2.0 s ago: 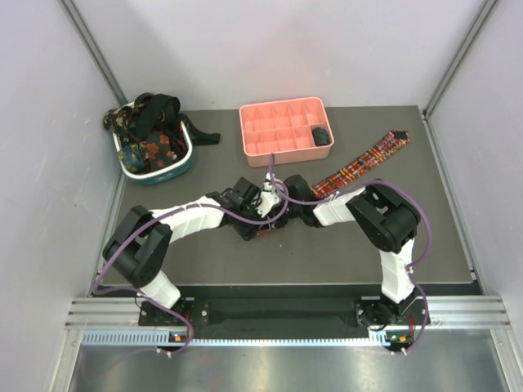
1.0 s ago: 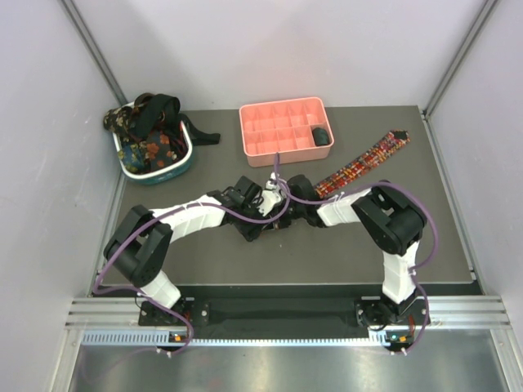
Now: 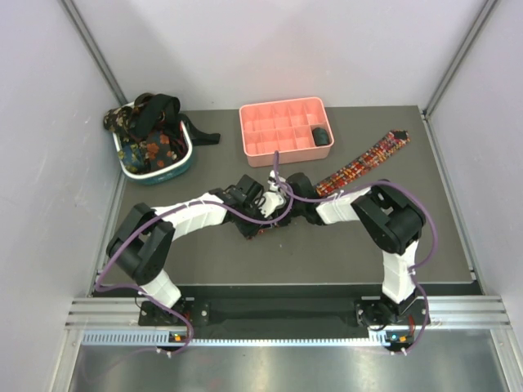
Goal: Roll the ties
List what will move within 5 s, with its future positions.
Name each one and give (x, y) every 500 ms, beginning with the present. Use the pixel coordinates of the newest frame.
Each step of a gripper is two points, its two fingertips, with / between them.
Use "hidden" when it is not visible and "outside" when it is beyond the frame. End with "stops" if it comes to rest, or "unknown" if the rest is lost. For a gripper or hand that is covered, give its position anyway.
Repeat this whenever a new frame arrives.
robot's left gripper: (252, 229)/(255, 235) (254, 226)/(258, 232) (256, 225)/(259, 231) (257, 223)/(261, 230) (254, 220)/(263, 232) (247, 218)/(260, 236) (248, 212)/(261, 230) (232, 192)/(255, 207) (222, 190)/(245, 200) (235, 200)/(255, 216) (246, 210)/(262, 228)
robot's right gripper: (254, 228)/(259, 228) (258, 224)/(265, 223) (260, 223)/(267, 222) (264, 222)/(269, 221) (264, 224)/(265, 224) (259, 225)/(260, 225) (254, 233)/(255, 233) (240, 232)/(241, 232) (235, 230)/(236, 230) (242, 223)/(244, 222) (252, 225)/(254, 225)

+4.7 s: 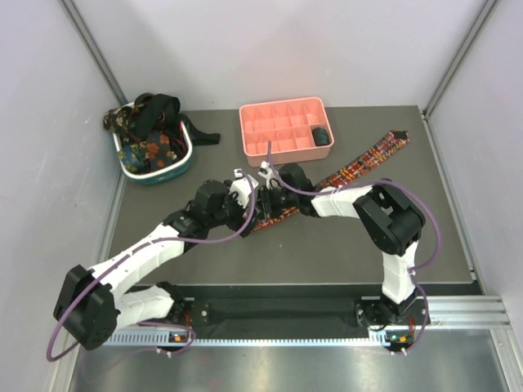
robot's left gripper: (241, 205)/(258, 222) (245, 217)/(259, 234) (245, 220)/(257, 236) (246, 223)/(255, 236) (247, 224)/(253, 234) stops
robot's right gripper: (248, 221)/(249, 221) (254, 228)/(255, 227) (257, 228)/(258, 228) (255, 226)/(257, 226) (255, 226)/(258, 226) (254, 225)/(259, 225) (260, 222)/(264, 221) (274, 220)/(277, 219) (273, 240)/(276, 239) (264, 258)/(269, 253) (235, 265)/(242, 252)

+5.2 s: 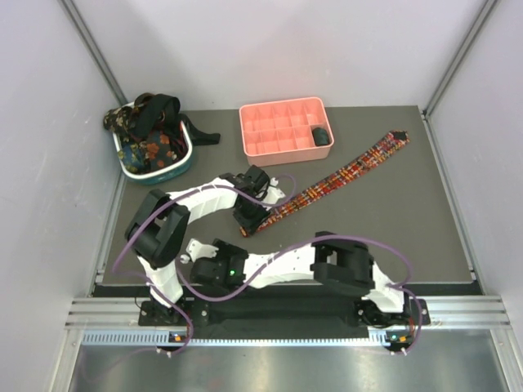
robot's left gripper: (247, 228)/(253, 235) (248, 227)/(255, 234) (246, 232)/(253, 239) (246, 235)/(252, 242) (246, 228)/(257, 240) (250, 196)/(265, 209) (205, 177)/(232, 179) (191, 187)/(218, 182) (204, 195)/(229, 193) (227, 208)/(250, 215) (248, 217)/(266, 235)
robot's right gripper: (230, 260)/(236, 247) (242, 240)/(245, 227) (243, 238)/(245, 227) (246, 239)/(247, 234) (249, 239)/(249, 237) (250, 241)/(251, 239) (248, 248)/(248, 246) (250, 249)/(251, 247) (253, 239)/(254, 238) (259, 231)/(260, 231) (263, 230)/(264, 230)

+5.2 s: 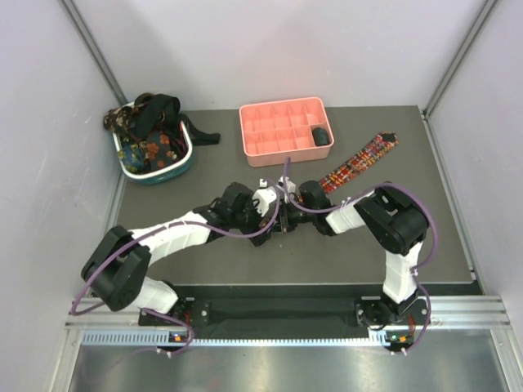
robot's left gripper: (255, 219)/(270, 237) (255, 227)/(266, 242) (257, 230)/(263, 239) (255, 229)/(263, 240) (261, 225)/(268, 237) (261, 228)/(267, 237) (260, 230)/(264, 237) (261, 231)/(264, 237) (264, 231)/(266, 235) (258, 232)/(261, 236) (256, 232)/(259, 237)
robot's right gripper: (263, 230)/(263, 230) (263, 230)/(264, 229) (263, 228)/(265, 228) (265, 229)/(266, 229) (265, 229)/(266, 229) (265, 230)/(266, 230) (265, 230)/(267, 229) (265, 227)/(269, 227) (282, 214)/(288, 214) (297, 218)/(303, 217) (274, 248)/(282, 242)

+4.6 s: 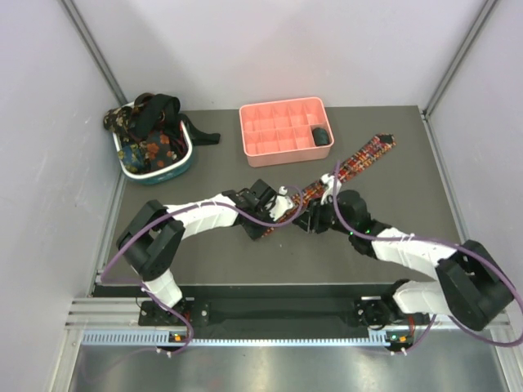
robot's left gripper: (257, 232)/(259, 237) (256, 232)/(259, 237) (255, 232)/(259, 237) (254, 232)/(258, 236) (253, 232)/(257, 236) (253, 231)/(258, 236) (254, 219)/(267, 232) (238, 180)/(261, 192) (199, 179)/(226, 177) (193, 186)/(218, 178) (222, 194)/(246, 195)
robot's right gripper: (293, 221)/(299, 219) (268, 255)/(276, 247) (231, 257)/(236, 246) (242, 239)/(245, 229) (248, 239)/(250, 229) (252, 235)/(253, 231) (254, 233)/(254, 232) (255, 234)/(256, 232) (257, 232)/(258, 230) (258, 229)/(259, 227) (262, 222)/(263, 221)

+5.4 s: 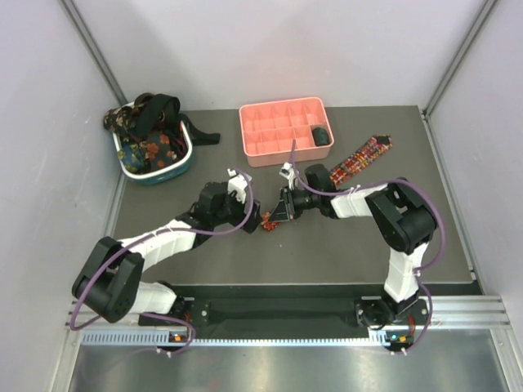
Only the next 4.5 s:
robot's left gripper: (242, 206)/(263, 219) (260, 208)/(275, 229) (264, 211)/(276, 232) (265, 215)/(271, 227) (264, 217)/(269, 227) (265, 217)/(269, 226) (268, 217)/(272, 224) (267, 217)/(272, 223) (260, 220)/(265, 226) (260, 222)/(264, 227)
robot's right gripper: (268, 220)/(269, 219) (270, 221)/(271, 221) (269, 219)/(270, 219) (269, 216)/(270, 216) (270, 216)/(274, 215) (273, 215)/(276, 214) (275, 211)/(283, 210) (299, 194)/(310, 196) (320, 182)/(334, 188) (342, 169)/(351, 175)

